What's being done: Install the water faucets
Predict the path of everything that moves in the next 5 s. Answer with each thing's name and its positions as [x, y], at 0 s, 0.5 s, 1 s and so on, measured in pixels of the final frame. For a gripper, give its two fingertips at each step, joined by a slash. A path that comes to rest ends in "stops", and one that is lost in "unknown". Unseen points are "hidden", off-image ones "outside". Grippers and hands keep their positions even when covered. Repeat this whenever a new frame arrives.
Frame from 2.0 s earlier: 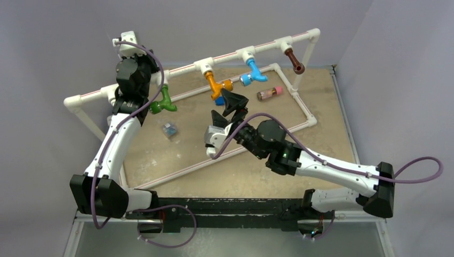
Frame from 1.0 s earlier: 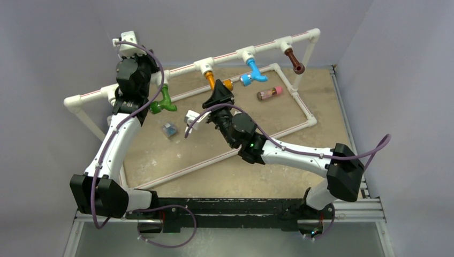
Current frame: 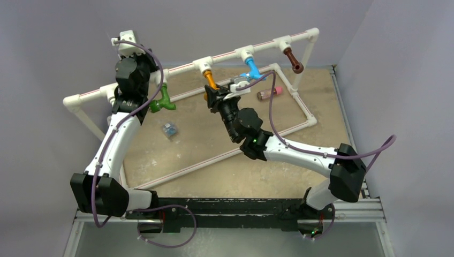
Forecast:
robot's right gripper: [206, 86]/[211, 85] [205, 83]/[207, 85] [206, 81]/[207, 87] [209, 88]/[211, 95] [219, 93]/[230, 94] [226, 91]/[244, 76] [221, 109]/[230, 88] [217, 99]/[219, 86] [206, 93]/[206, 81] [209, 84]/[211, 79] [206, 82]/[213, 79]

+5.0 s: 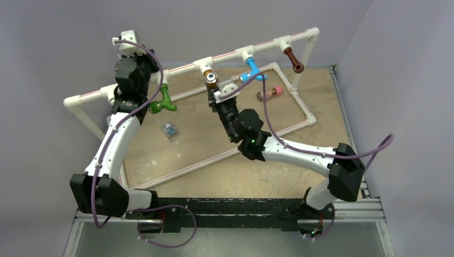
robot's right gripper: [206, 83]/[213, 79] [210, 81]/[213, 82] [209, 82]/[211, 88] [216, 93]/[221, 98] [221, 92]/[239, 85] [220, 107]/[236, 85] [214, 106]/[220, 90] [210, 92]/[216, 80] [215, 83]/[217, 80] [207, 85]/[212, 82] [204, 86]/[208, 86]

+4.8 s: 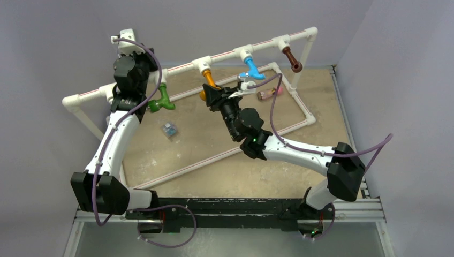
robot's right gripper: [204, 85]/[208, 84] [206, 86]/[208, 87] [207, 86]/[208, 90] [212, 94]/[214, 98] [214, 98]/[226, 91] [216, 110]/[228, 89] [217, 105]/[220, 90] [207, 98]/[207, 87] [207, 87]/[208, 83] [206, 86]/[210, 81] [207, 86]/[213, 84]

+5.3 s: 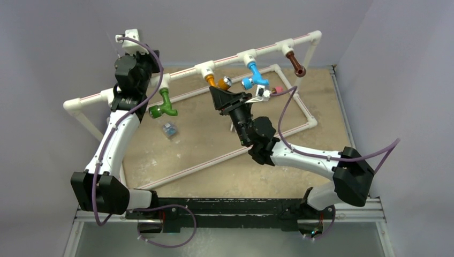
robot's right gripper: [211, 87]/[214, 87] [212, 86]/[213, 88] [208, 85]/[213, 89] [206, 74]/[218, 76] [208, 72]/[220, 73] [204, 76]/[218, 76] [209, 76]/[218, 77] [207, 78]/[213, 80] [208, 78]/[212, 80] [203, 81]/[212, 83] [206, 85]/[222, 84]

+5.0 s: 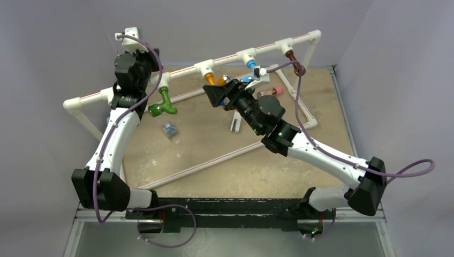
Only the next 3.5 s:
robot's left gripper: [158, 50]/[159, 50] [158, 49]/[160, 49] [157, 46]/[160, 45] [149, 24]/[152, 23] [140, 32]/[143, 33] [189, 121]/[190, 122] [201, 159]/[201, 161] [219, 178]/[218, 180]
robot's right gripper: [205, 85]/[220, 85] [236, 102]/[253, 99] [250, 130]/[267, 128] [252, 136]/[270, 137] [249, 136]/[268, 138] [247, 135]/[266, 138] [243, 137]/[262, 140] [247, 134]/[265, 139]

